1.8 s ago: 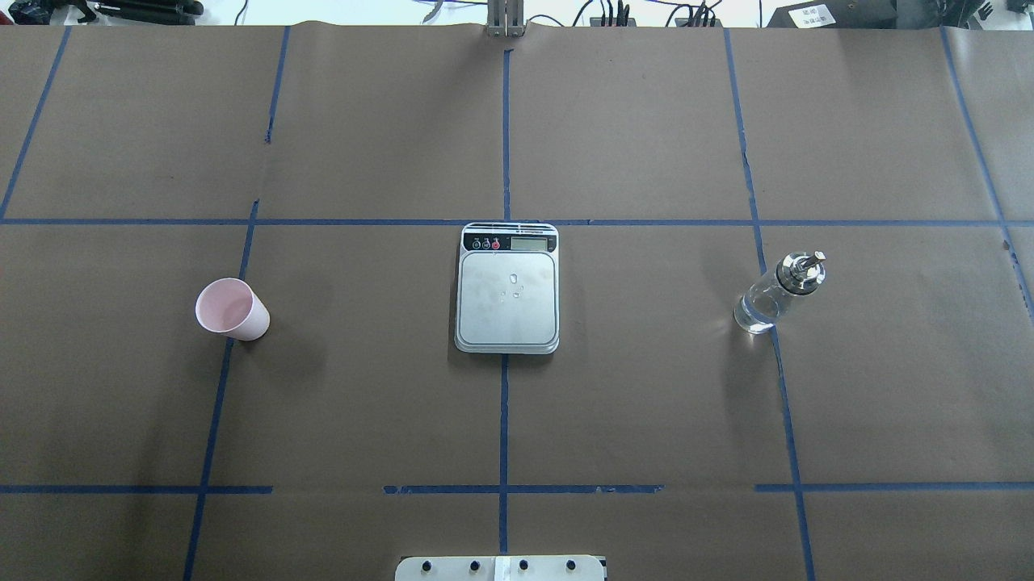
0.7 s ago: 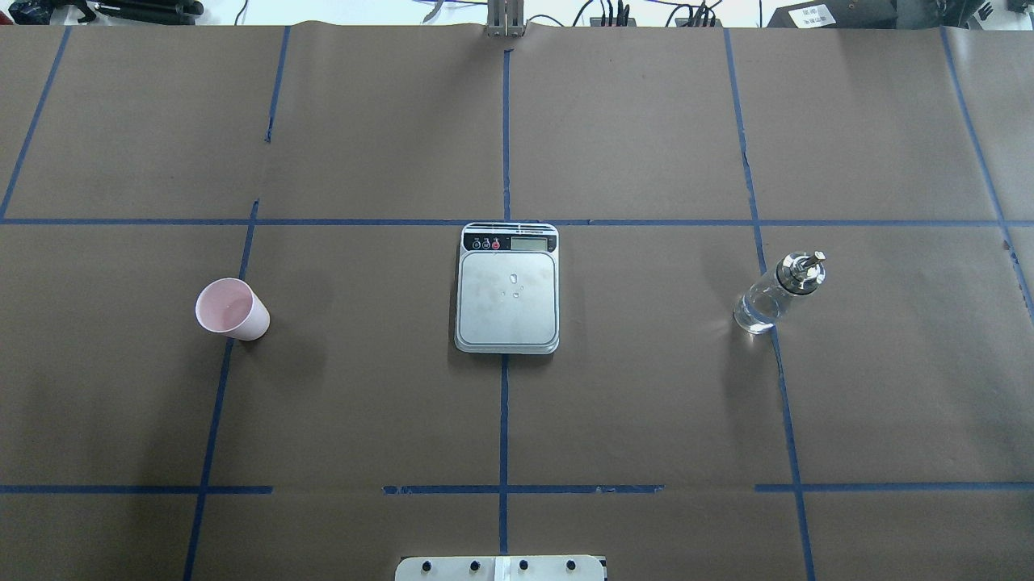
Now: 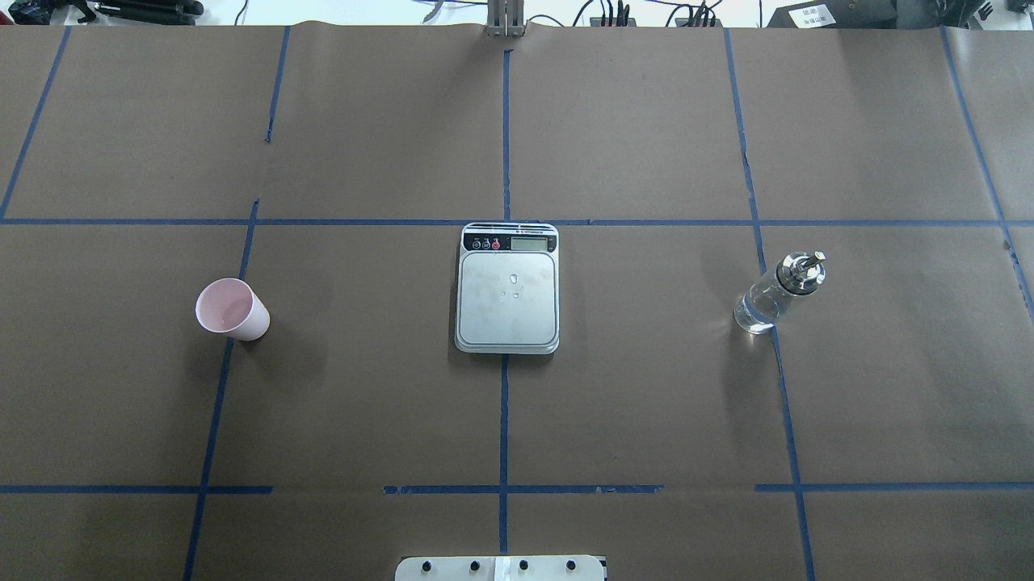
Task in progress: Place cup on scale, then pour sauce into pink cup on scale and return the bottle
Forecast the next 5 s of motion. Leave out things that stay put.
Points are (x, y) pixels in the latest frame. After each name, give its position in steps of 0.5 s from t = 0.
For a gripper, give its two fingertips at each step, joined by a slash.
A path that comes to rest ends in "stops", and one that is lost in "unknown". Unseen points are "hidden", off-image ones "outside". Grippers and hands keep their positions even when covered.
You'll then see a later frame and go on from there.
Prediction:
pink cup: (233, 310) (233, 310) (233, 310) (233, 310) (233, 310) (233, 310) (233, 310) (247, 301) (277, 284) (324, 261) (426, 240)
robot's left gripper: outside outside outside/(19, 142) (51, 199)/(104, 203) (137, 271)/(167, 272) (174, 289)/(203, 291) (190, 287)/(216, 289) (204, 291)/(205, 291) (212, 285)/(213, 285) (293, 239)/(295, 239) (409, 214)/(411, 214)

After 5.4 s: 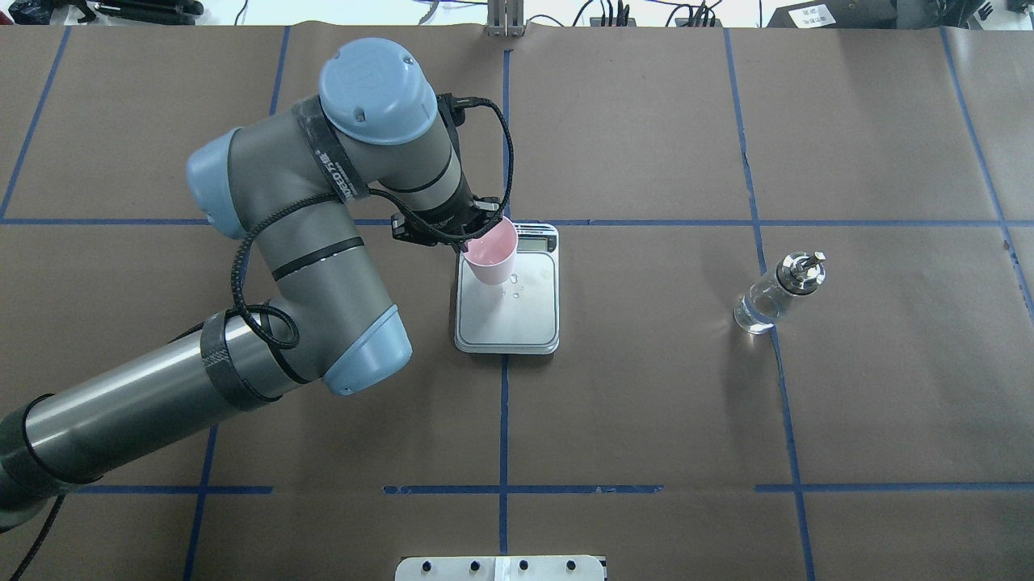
pink cup: (491, 252) (499, 263) (502, 271) stops
robot's left gripper: (462, 234)/(463, 234) (473, 249)/(474, 249) (476, 254)/(477, 254) (478, 260)/(480, 259) (464, 262)/(494, 259) (395, 227)/(462, 232) (200, 115)/(269, 144) outside outside outside outside
robot's right gripper: outside outside outside outside outside outside (1005, 168)/outside (853, 206)/(913, 215) (813, 288)/(880, 296) (793, 334)/(863, 337) (784, 345)/(849, 347)

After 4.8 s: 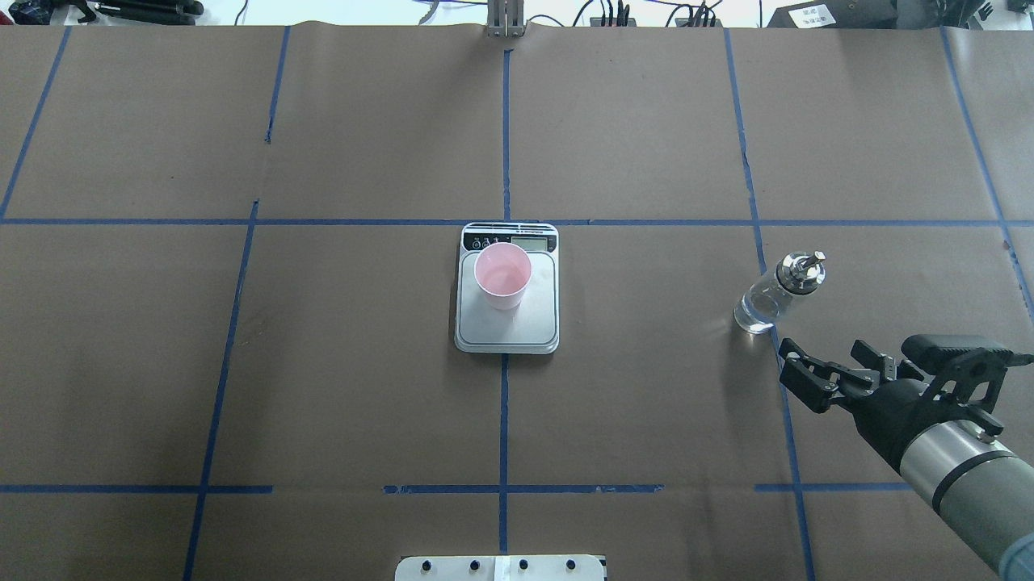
robot's right gripper: (785, 344)/(852, 346) (786, 341)/(850, 342) (767, 344)/(830, 343) (765, 348)/(828, 344) (754, 334)/(815, 331) (751, 316)/(812, 314) (736, 301)/(796, 300) (738, 297)/(798, 296) (739, 294)/(791, 294) (737, 289)/(779, 289) (733, 274)/(777, 271)

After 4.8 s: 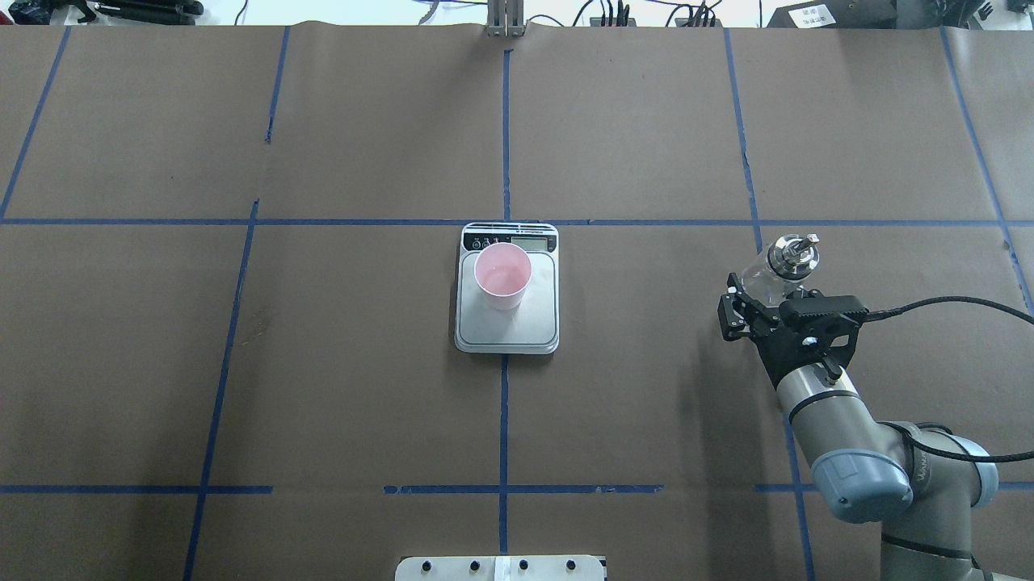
clear glass bottle with metal spout: (771, 278) (767, 271) (751, 266) (702, 259) (669, 250) (644, 243) (640, 242) (643, 241) (634, 236) (625, 232) (633, 222)
robot's right gripper: (733, 278)/(776, 276) (731, 272)/(776, 266) (718, 265)/(764, 255) (679, 256)/(724, 242) (658, 247)/(701, 231) (647, 242)/(686, 223) (647, 243)/(680, 221) (655, 241)/(682, 218) (647, 232)/(671, 208) (640, 228)/(659, 204) (651, 218)/(666, 194)

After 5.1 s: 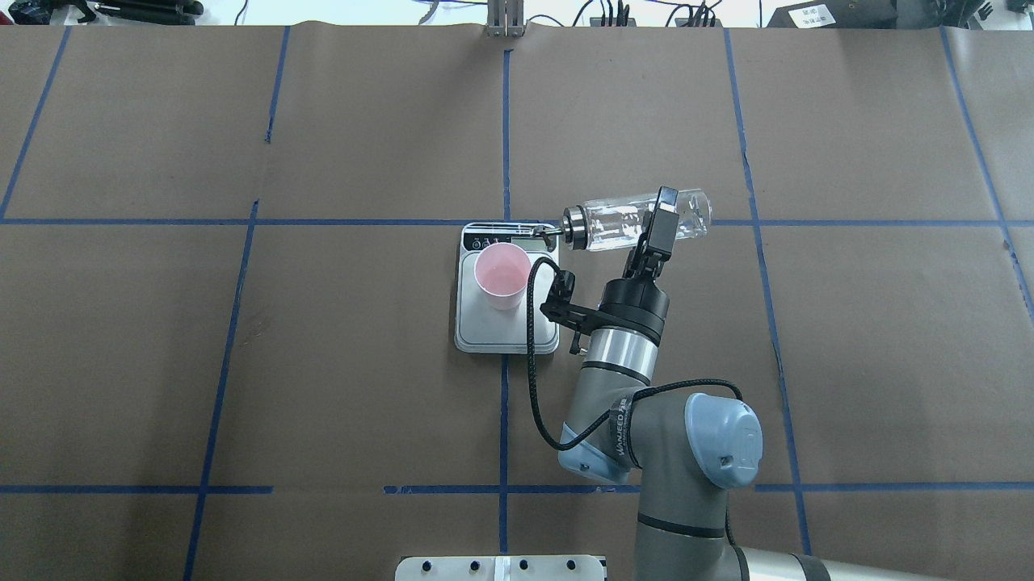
clear glass bottle with metal spout: (635, 220) (631, 212) (630, 207) (630, 201) (630, 196) (630, 192) (632, 189) (633, 186) (633, 184) (627, 190) (610, 210)
robot's right gripper: (654, 214)/(668, 190) (652, 205)/(662, 181) (653, 198)/(661, 174) (652, 192)/(660, 168) (651, 186)/(659, 163) (652, 182)/(659, 159) (653, 179)/(661, 155) (655, 175)/(663, 151) (655, 173)/(663, 149) (648, 178)/(659, 155) (625, 200)/(646, 179)

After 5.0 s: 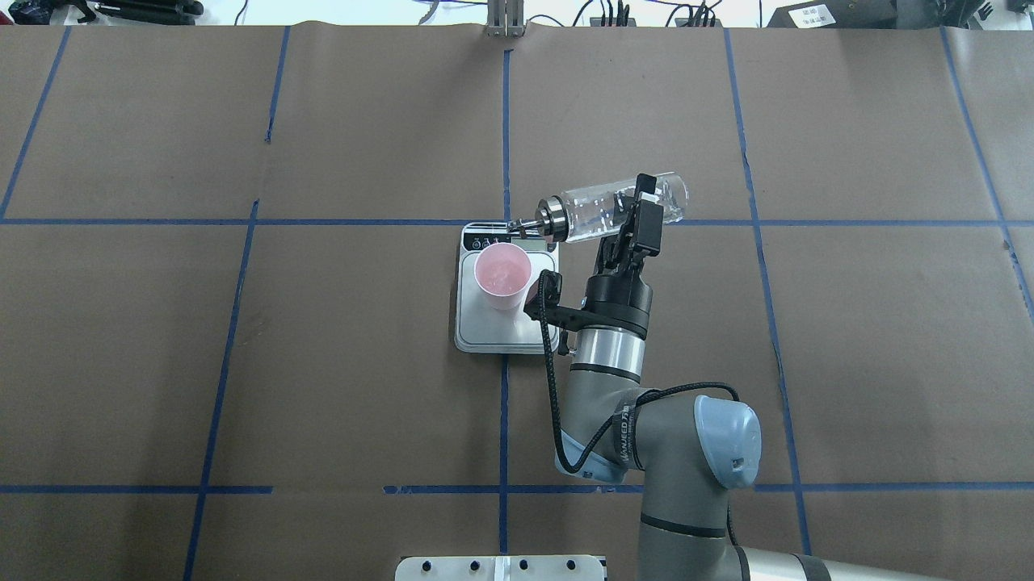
clear glass bottle with metal spout: (611, 208) (595, 230) (610, 245) (654, 257) (711, 272) (751, 283) (769, 288) (783, 292) (778, 293) stops
robot's right gripper: (627, 198)/(647, 177) (598, 230)/(631, 210) (596, 249)/(641, 230) (624, 263)/(671, 247) (662, 272)/(708, 261) (716, 286)/(758, 279) (740, 282)/(782, 278) (744, 284)/(785, 281) (741, 287)/(782, 283) stops

